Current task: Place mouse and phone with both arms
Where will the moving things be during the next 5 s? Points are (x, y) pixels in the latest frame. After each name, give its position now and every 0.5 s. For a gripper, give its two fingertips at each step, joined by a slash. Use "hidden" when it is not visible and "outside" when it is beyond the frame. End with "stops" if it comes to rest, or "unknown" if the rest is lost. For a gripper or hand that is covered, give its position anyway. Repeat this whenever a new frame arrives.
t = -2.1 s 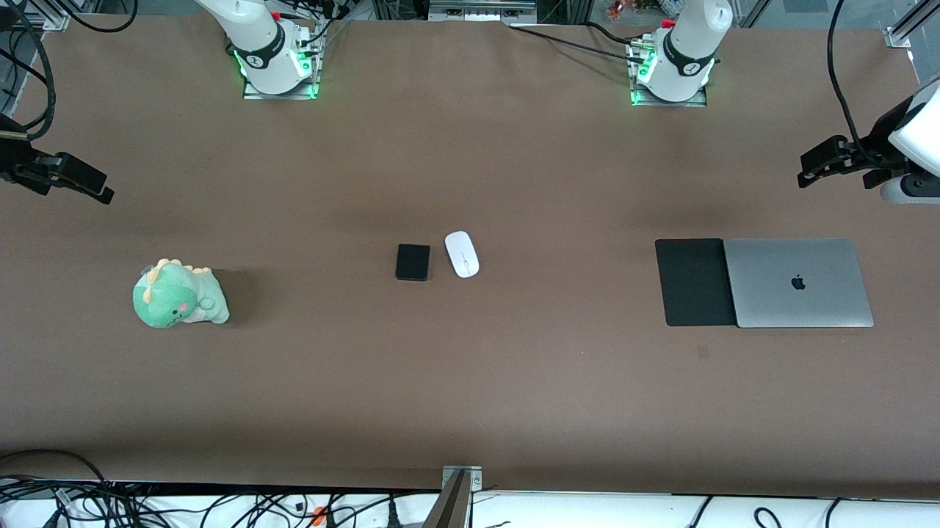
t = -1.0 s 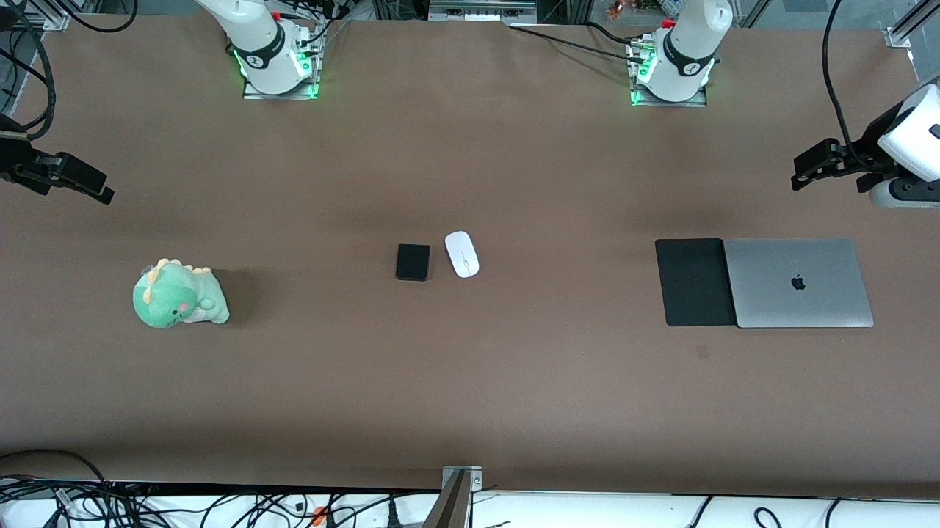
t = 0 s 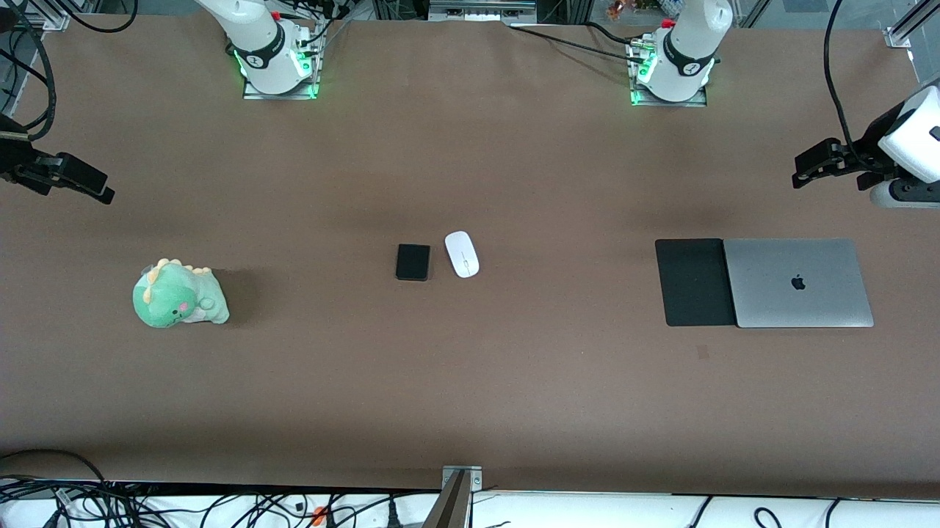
robot's left gripper: (797, 182)/(857, 183) (797, 182)/(857, 183) (797, 182)/(857, 183) (792, 182)/(850, 183) (731, 192)/(781, 190) (594, 204)/(642, 194) (501, 219)/(543, 204) (450, 238)/(487, 221) (443, 253)/(476, 236) (440, 253)/(472, 235) (449, 260)/(470, 248)

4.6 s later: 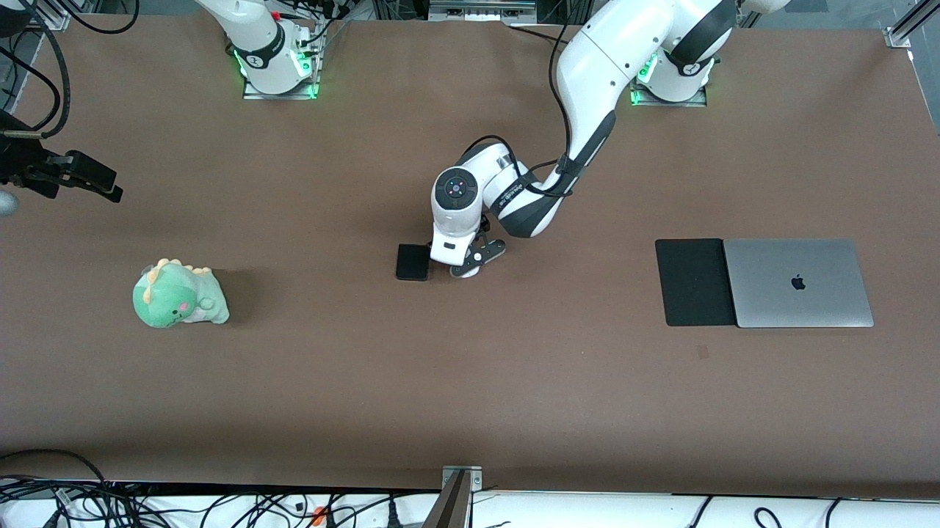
white computer mouse: (461, 254) hidden hidden hidden (694, 283) stops
robot's left gripper: (442, 254)/(472, 237) (454, 267)/(475, 256) (523, 288)/(548, 281) (623, 275)/(650, 276) (687, 270)/(714, 275) (684, 273)/(716, 278) (702, 283)/(746, 291) (750, 244)/(808, 252) (763, 208)/(824, 218) (781, 198)/(841, 202) (778, 191)/(839, 192)
robot's right gripper: (59, 193)/(117, 197) (61, 194)/(119, 198) (101, 200)/(157, 200) (195, 233)/(246, 234) (292, 265)/(337, 271) (365, 277)/(406, 285) (387, 273)/(425, 281) (390, 271)/(428, 277) (395, 267)/(432, 272) (396, 268)/(430, 271) (385, 272)/(416, 274)

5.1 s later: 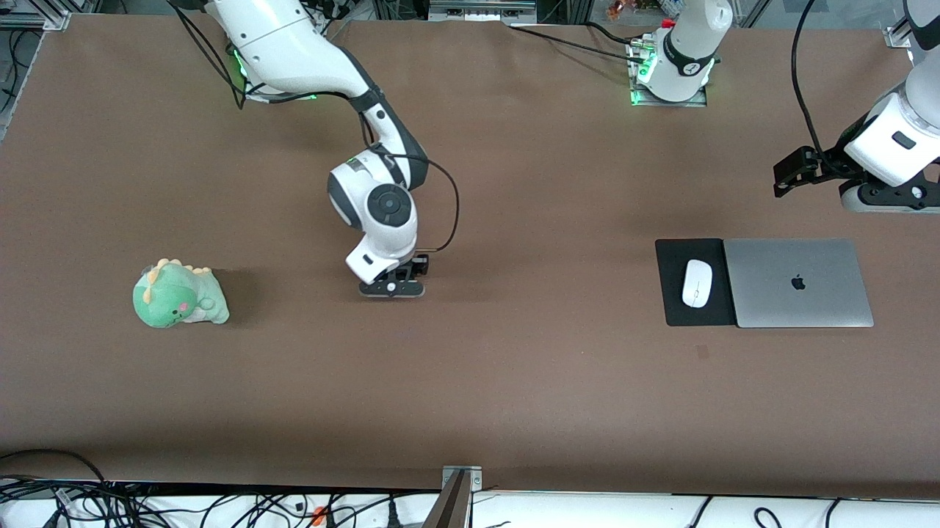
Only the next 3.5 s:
black folded phone: (401, 267) (334, 289) (280, 307) stops
robot's right gripper: (379, 275)/(410, 276) (316, 305)/(349, 304) (259, 318)/(292, 318) (254, 317)/(291, 317) (244, 317)/(284, 319) (184, 311)/(230, 312) (114, 224)/(165, 225) (33, 182)/(93, 185)

